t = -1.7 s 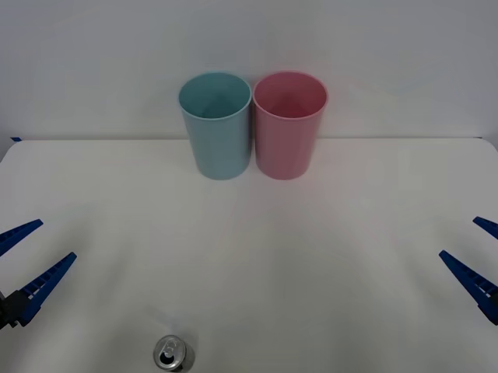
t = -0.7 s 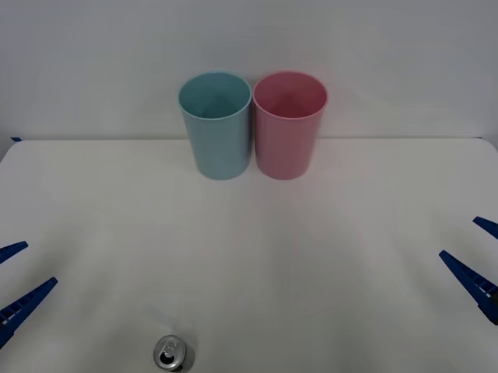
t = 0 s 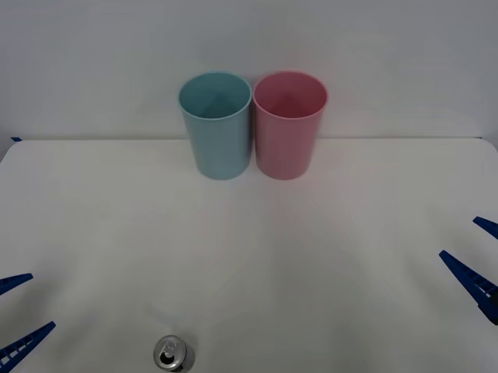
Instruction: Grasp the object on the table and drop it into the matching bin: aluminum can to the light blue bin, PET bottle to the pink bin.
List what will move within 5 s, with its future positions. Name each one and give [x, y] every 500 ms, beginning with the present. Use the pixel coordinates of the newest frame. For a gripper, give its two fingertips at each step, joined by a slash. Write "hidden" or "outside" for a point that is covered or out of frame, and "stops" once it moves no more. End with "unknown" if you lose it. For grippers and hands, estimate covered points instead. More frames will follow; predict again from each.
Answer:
black aluminum can: [174, 354] [174, 354] [174, 354] [174, 354] [174, 354] [174, 354] [174, 354] [174, 354] [169, 352] [153, 352] [118, 350]
robot's left gripper: [50, 322]/[29, 278] [71, 362]/[53, 311] outside/[75, 340] outside/[98, 351] outside/[130, 345] outside/[151, 336] outside/[171, 326] [196, 371]/[180, 329] [189, 352]/[187, 347] [172, 350]/[171, 346] [137, 346]/[135, 343]

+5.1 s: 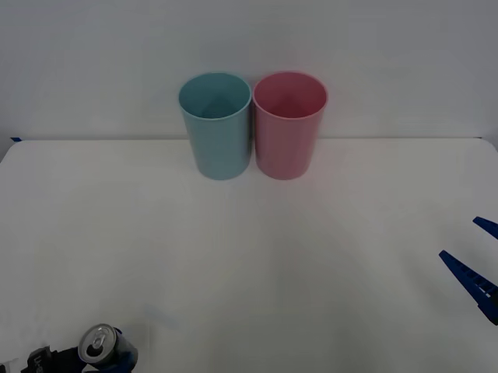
black aluminum can: [108, 349] [95, 296] [103, 230] [113, 162] [130, 98] [167, 58] [196, 44] hidden hidden hidden hidden
robot's left gripper: [128, 343]/[126, 339] [113, 290]/[111, 287] [114, 226]/[112, 224] [130, 157]/[126, 156] [144, 88]/[141, 87] [180, 51]/[177, 50] [209, 38]/[207, 37] [220, 40]/[210, 37] [234, 44]/[195, 31] [224, 47]/[187, 36] [188, 72]/[151, 60]

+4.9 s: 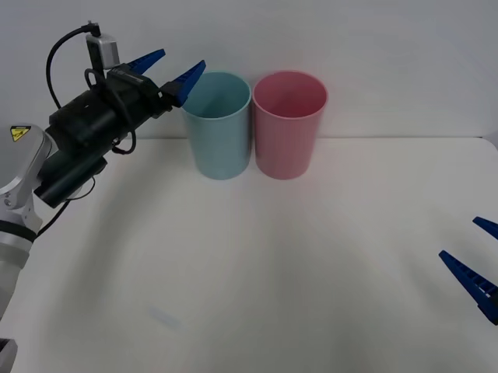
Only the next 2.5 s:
robot's left gripper: [200, 64]/[163, 52] [152, 107]/[115, 90] [100, 167]/[60, 142] [43, 242]/[3, 206] [28, 295]/outside [35, 306]/outside

